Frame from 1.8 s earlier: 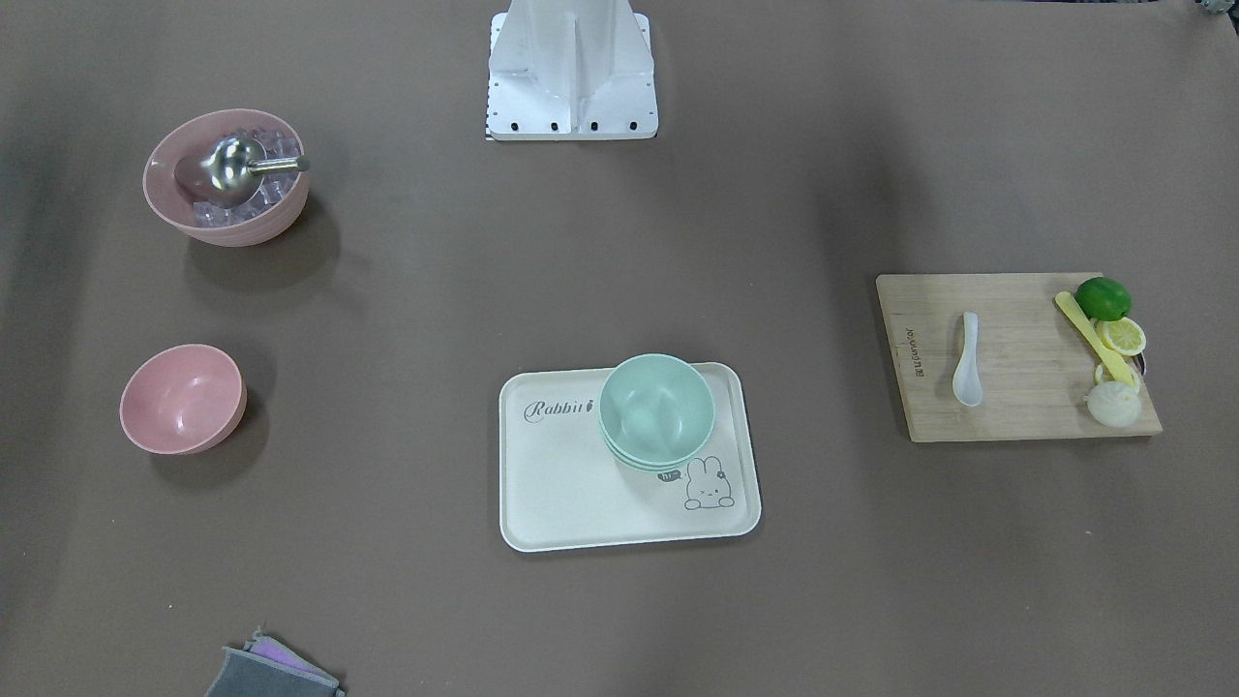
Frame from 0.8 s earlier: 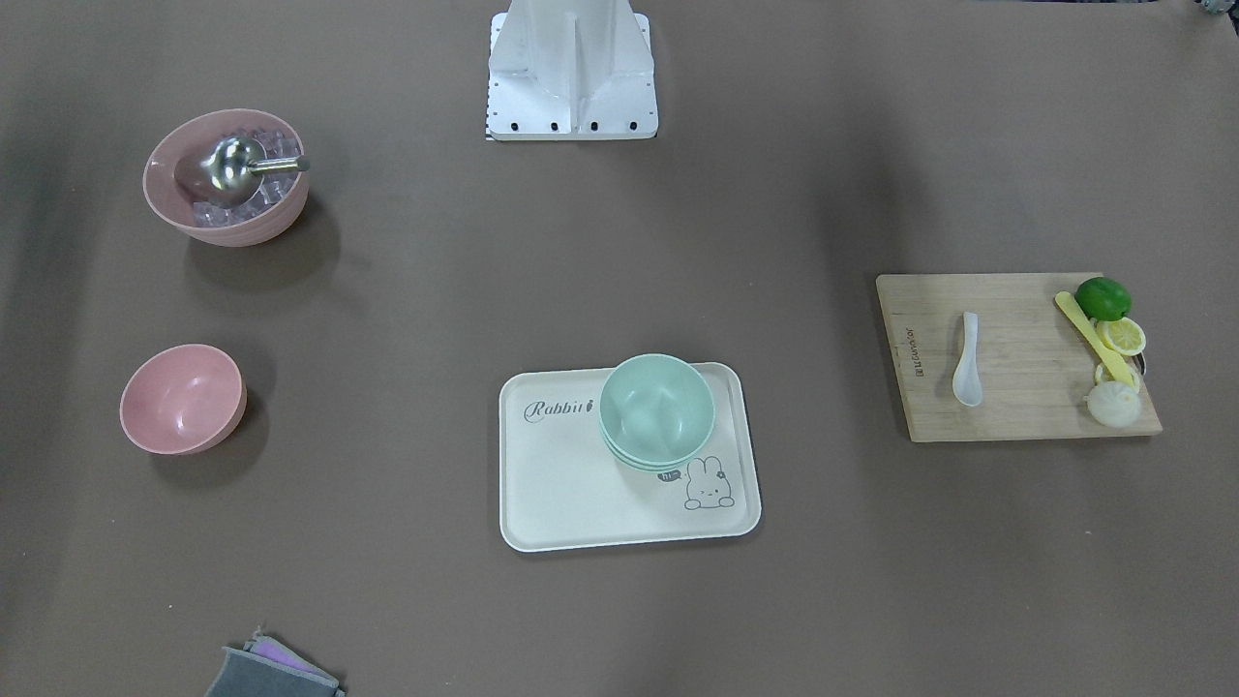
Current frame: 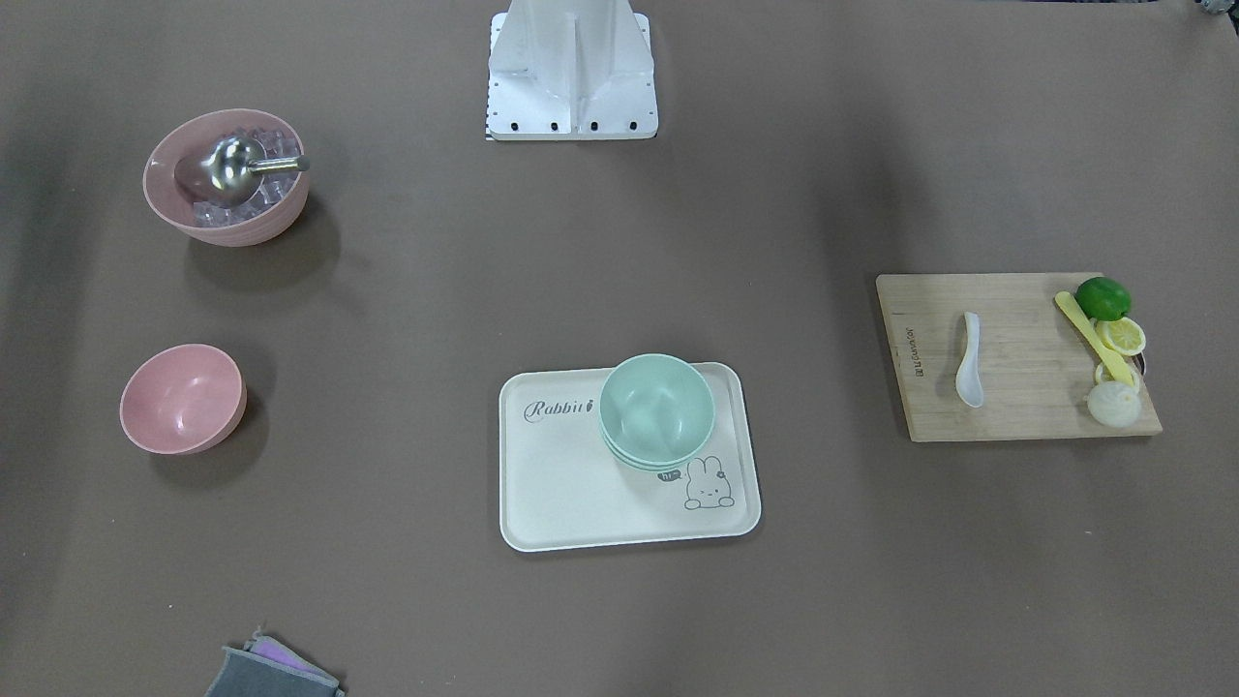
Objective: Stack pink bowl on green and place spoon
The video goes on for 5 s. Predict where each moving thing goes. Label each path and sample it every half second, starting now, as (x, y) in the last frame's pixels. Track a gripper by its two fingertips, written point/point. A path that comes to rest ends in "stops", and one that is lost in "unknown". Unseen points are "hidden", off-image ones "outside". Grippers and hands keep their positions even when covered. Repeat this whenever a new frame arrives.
robot's left gripper: outside outside outside outside outside outside outside outside/(1225, 305) (1209, 346)/(1130, 323) (1134, 355)/(1059, 332) (1099, 362)/(1025, 341)
robot's right gripper: outside outside outside outside outside outside outside outside outside outside (81, 367)/outside

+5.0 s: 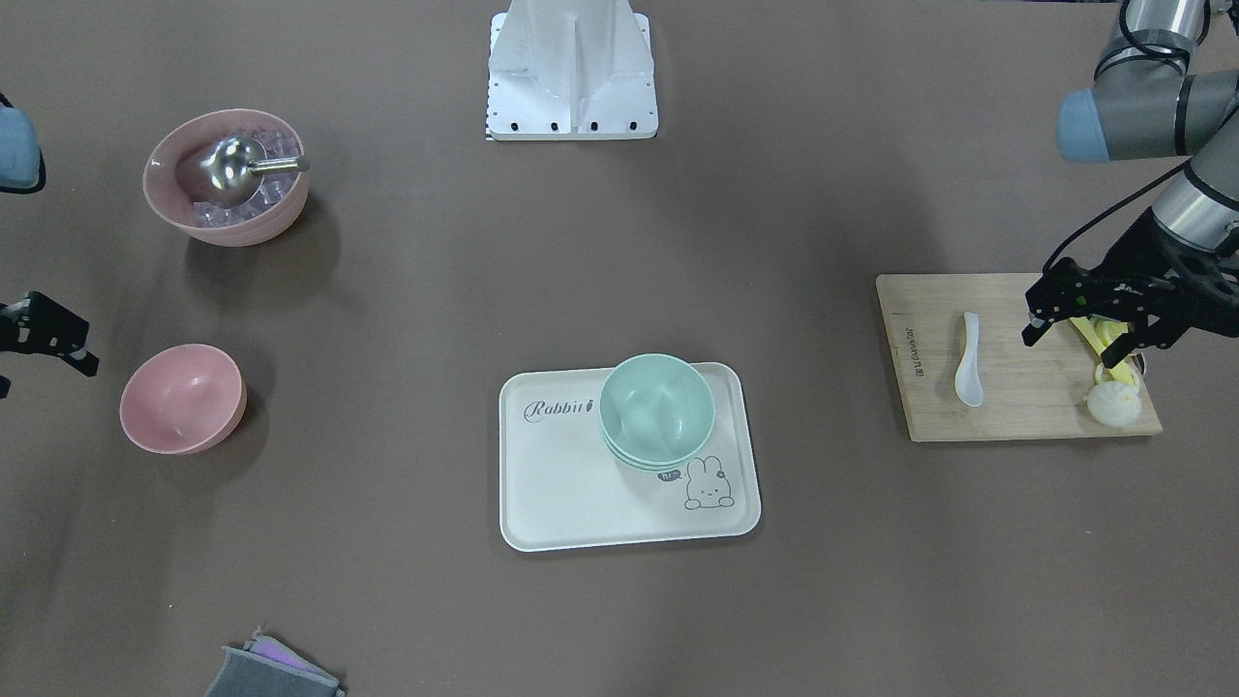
small pink bowl: (182, 399) (182, 399) (181, 398) (168, 386) (186, 396) (206, 408) (219, 411) (228, 410) (243, 407) (286, 401) (348, 392)
robot's left gripper: (1101, 363)/(1026, 342) (1110, 369)/(1035, 352) (1108, 368)/(1034, 350) (1106, 368)/(1032, 350) (1086, 365)/(1014, 347) (1038, 345)/(972, 327) (1008, 334)/(952, 318) (997, 351)/(945, 336) (975, 352)/(958, 347) (963, 342)/(952, 338) (959, 334)/(947, 330)
robot's right gripper: (90, 370)/(8, 390) (149, 387)/(74, 406) (168, 389)/(113, 405) (125, 403)/(122, 404) (125, 411)/(122, 411) (160, 420)/(157, 421) (182, 422)/(180, 422) (190, 420)/(188, 420) (193, 419)/(190, 420) (203, 416)/(200, 416) (297, 406)/(294, 406)

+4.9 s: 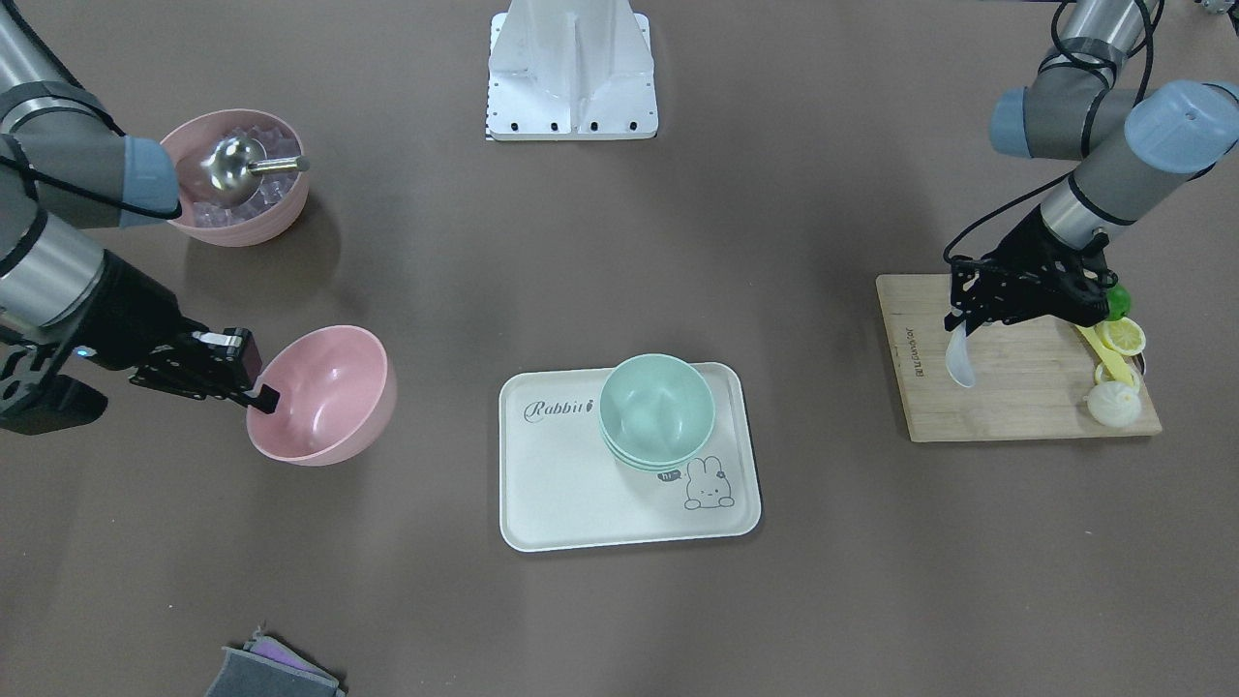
small pink bowl: (321, 395) (462, 381) (569, 375) (640, 375) (653, 384) (657, 390) (657, 397) stops
white spoon: (958, 343) (956, 354) (954, 359) (953, 360) (953, 360) (954, 361) (955, 361) (956, 362) (946, 364) (898, 363) (781, 356)
robot's left gripper: (958, 332)/(947, 328) (952, 341)/(940, 338) (947, 344)/(936, 341) (947, 345)/(936, 342) (948, 345)/(936, 342) (948, 345)/(936, 342) (948, 346)/(937, 343) (950, 346)/(939, 343) (941, 347)/(930, 344) (864, 348)/(853, 345) (748, 329)/(736, 327)
robot's right gripper: (272, 407)/(269, 408) (413, 397)/(410, 398) (529, 387)/(526, 387) (590, 384)/(586, 385) (602, 393)/(599, 393) (603, 396)/(600, 396) (605, 395)/(602, 395) (611, 395)/(592, 396) (634, 383)/(565, 388) (571, 401)/(497, 404) (436, 424)/(361, 436)

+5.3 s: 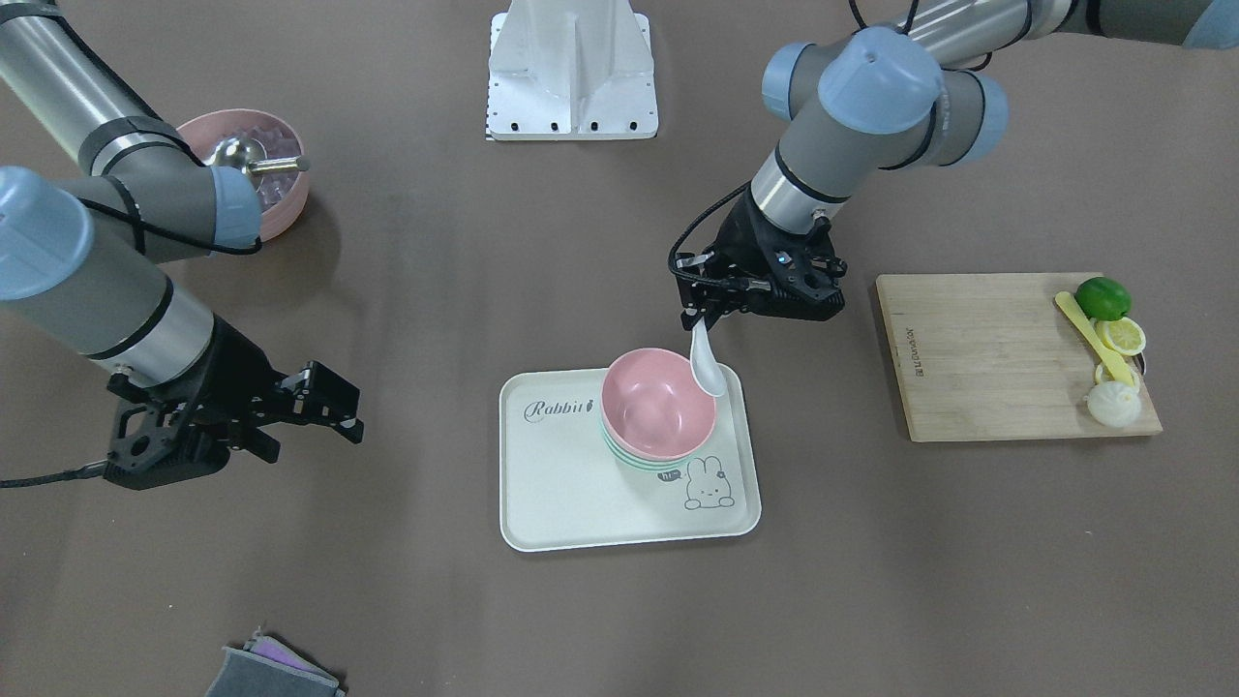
white spoon: (705, 350) (682, 369) (660, 387) stops
robot's left gripper: (699, 328)/(687, 327) (666, 342)/(653, 341) (672, 359)/(633, 357) (753, 367)/(679, 353) (896, 361)/(817, 350) (1098, 331)/(1017, 331) outside/(1200, 288) outside outside stops
robot's right gripper: (359, 438)/(282, 456) (296, 447)/(218, 468) (275, 451)/(195, 476) (176, 466)/(90, 495) outside outside outside outside outside outside outside

